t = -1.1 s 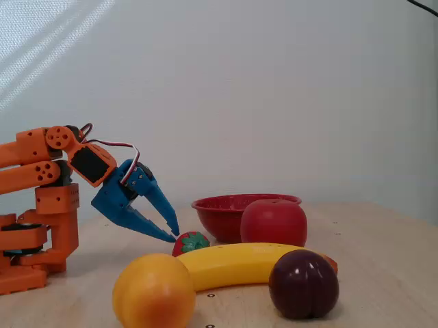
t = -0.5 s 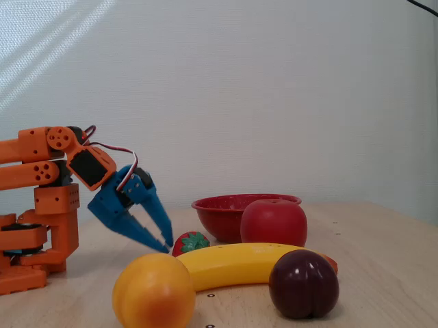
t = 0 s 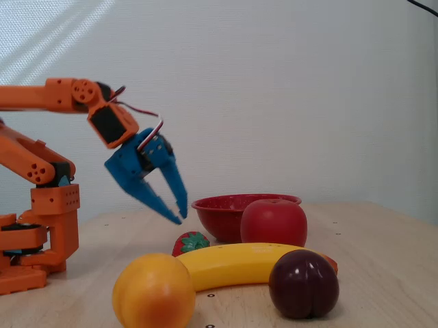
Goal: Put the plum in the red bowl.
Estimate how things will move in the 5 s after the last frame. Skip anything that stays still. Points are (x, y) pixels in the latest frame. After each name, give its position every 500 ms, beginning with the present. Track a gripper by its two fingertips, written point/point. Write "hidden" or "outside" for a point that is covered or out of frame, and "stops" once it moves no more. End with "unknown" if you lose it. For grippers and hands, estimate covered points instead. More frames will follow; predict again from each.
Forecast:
dark purple plum: (304, 284) (304, 284) (304, 284) (304, 284) (303, 284) (300, 285) (296, 285) (285, 284) (282, 210) (264, 117) (219, 125)
blue gripper: (181, 223)/(185, 218) (201, 225)/(250, 208) (224, 236)/(313, 209) (253, 281)/(356, 248) (253, 290)/(353, 261) (257, 297)/(346, 274) (261, 304)/(339, 286) (249, 299)/(325, 286) (248, 228)/(324, 207) (241, 136)/(292, 109) (206, 141)/(238, 118)

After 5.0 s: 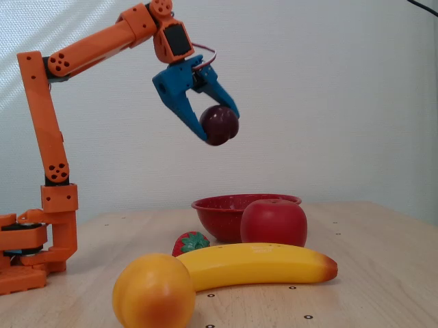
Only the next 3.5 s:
dark purple plum: (219, 125) (223, 173) (249, 211) (262, 213) (251, 213) (242, 213) (252, 213) (257, 214)
blue gripper: (206, 141)/(238, 118) (207, 174)/(237, 157) (224, 184)/(246, 174) (225, 158)/(232, 154) (188, 150)/(193, 145) (150, 181)/(154, 174) (152, 220)/(156, 214) (166, 250)/(170, 245)

